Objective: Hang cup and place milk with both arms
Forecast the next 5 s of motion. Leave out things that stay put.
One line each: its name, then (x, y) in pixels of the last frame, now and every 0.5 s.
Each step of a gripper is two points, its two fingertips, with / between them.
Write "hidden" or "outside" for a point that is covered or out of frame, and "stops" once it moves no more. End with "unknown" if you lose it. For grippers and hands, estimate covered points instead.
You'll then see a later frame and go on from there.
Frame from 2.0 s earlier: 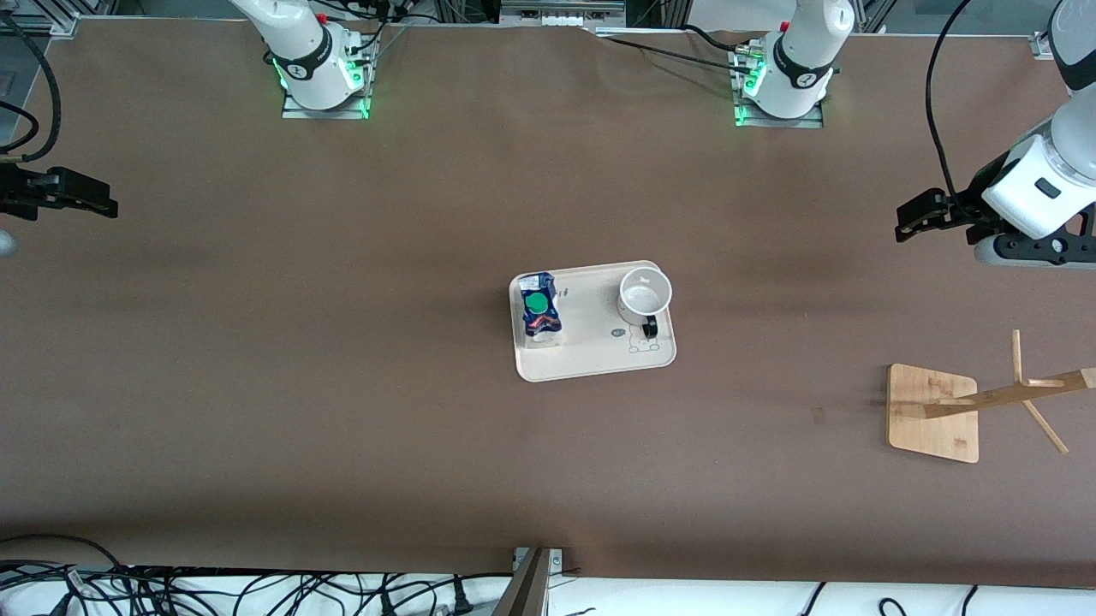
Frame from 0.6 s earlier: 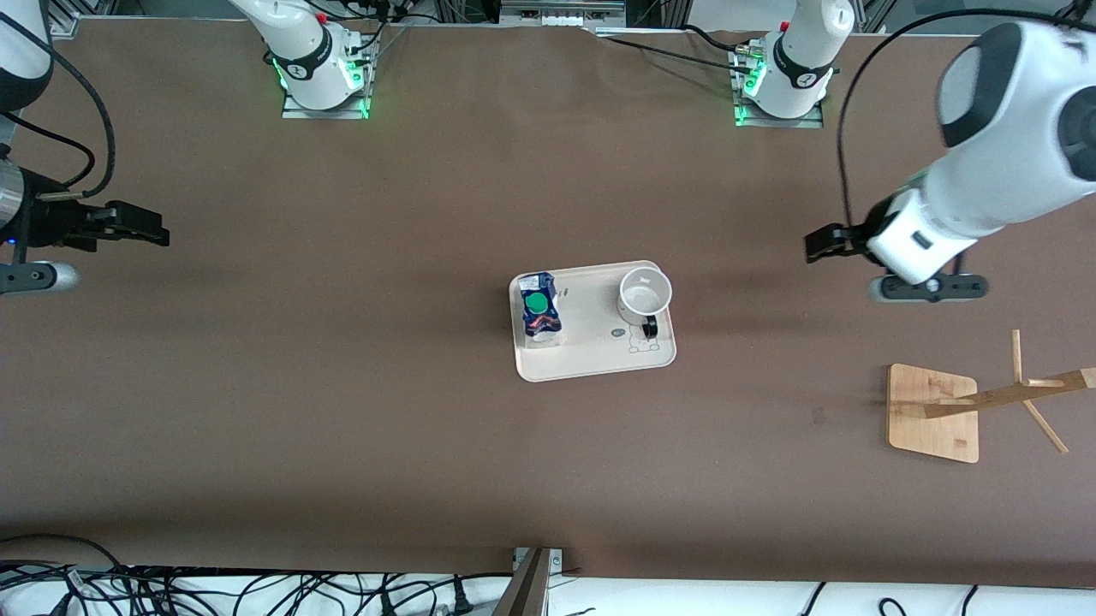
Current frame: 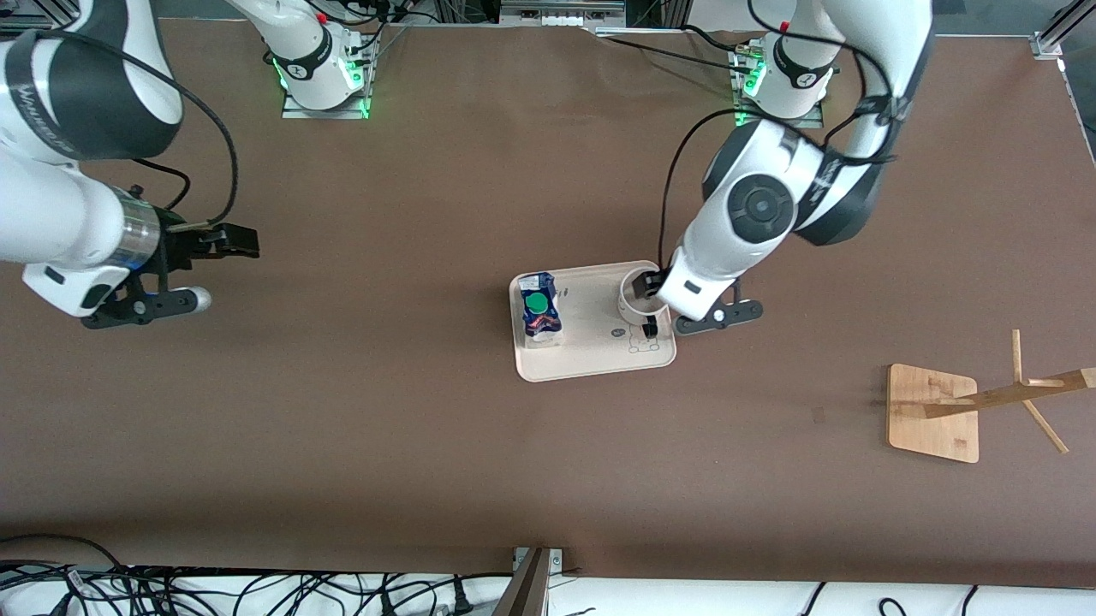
white smiley mug: (644, 299) hidden hidden hidden hidden hidden (978, 322) (995, 337) (992, 339) (1007, 341) (1026, 342)
robot's left gripper: (645, 293)/(695, 283) (602, 308)/(646, 295) (612, 307)/(636, 302) (636, 300)/(639, 299) (801, 292)/(805, 290) (913, 302)/(916, 300) (958, 326)/(961, 324) (977, 345)/(980, 344) (970, 342)/(973, 340) (986, 344)/(990, 343) (1008, 343)/(1011, 342)
robot's right gripper: (192, 262)/(254, 252) (245, 268)/(305, 258) (305, 264)/(363, 255) (313, 265)/(370, 255) (341, 268)/(397, 258) (453, 271)/(505, 273) (504, 272)/(556, 275) (506, 280)/(557, 282) (509, 300)/(559, 303) (523, 303)/(552, 304) (518, 292)/(536, 293)

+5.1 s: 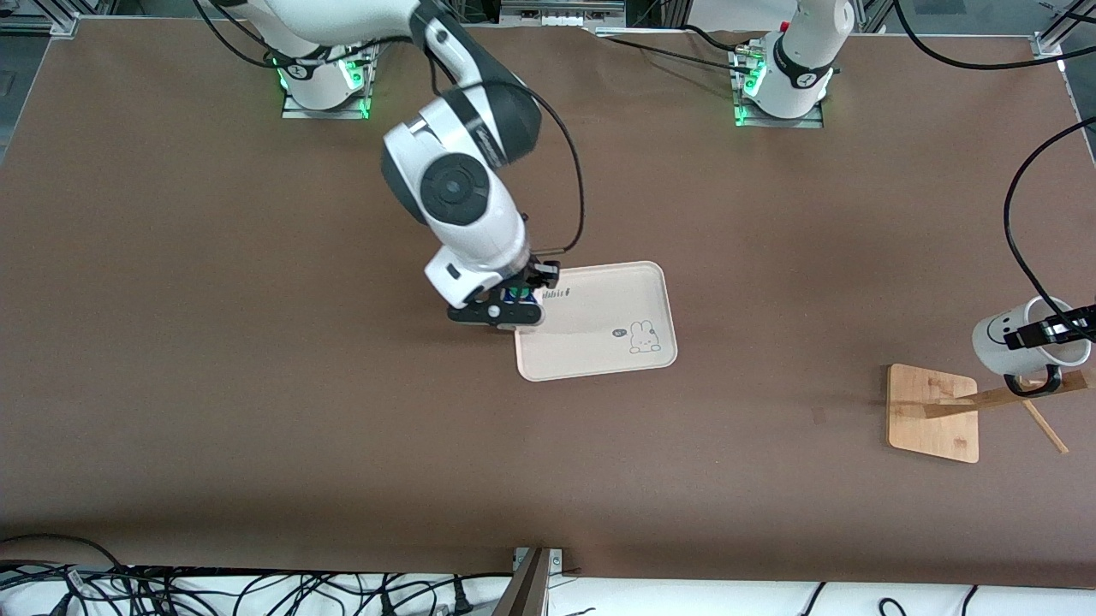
white smiley mug: (1029, 342) (1031, 346) (1004, 381) (1002, 377) (1003, 393) (1003, 397) (1003, 393) stops
blue and white milk carton: (522, 298) (363, 274) (290, 271) (292, 289) stops
robot's left gripper: (1008, 343)/(1011, 342) (1008, 344)/(1012, 344) (993, 349)/(1008, 349) (985, 348)/(1037, 351) (940, 268)/(1007, 275) (908, 229)/(971, 232) (908, 228)/(971, 230) (907, 230)/(970, 232) (919, 236)/(986, 239) (911, 240)/(976, 243) (911, 243)/(977, 247)
robot's right gripper: (510, 287)/(529, 287) (342, 265)/(362, 264) (262, 267)/(280, 265) (267, 283)/(284, 281) (268, 284)/(290, 281) (236, 285)/(285, 278) (144, 253)/(204, 246) (79, 222)/(146, 216) (24, 207)/(100, 206) (36, 216)/(113, 213) (10, 212)/(88, 209)

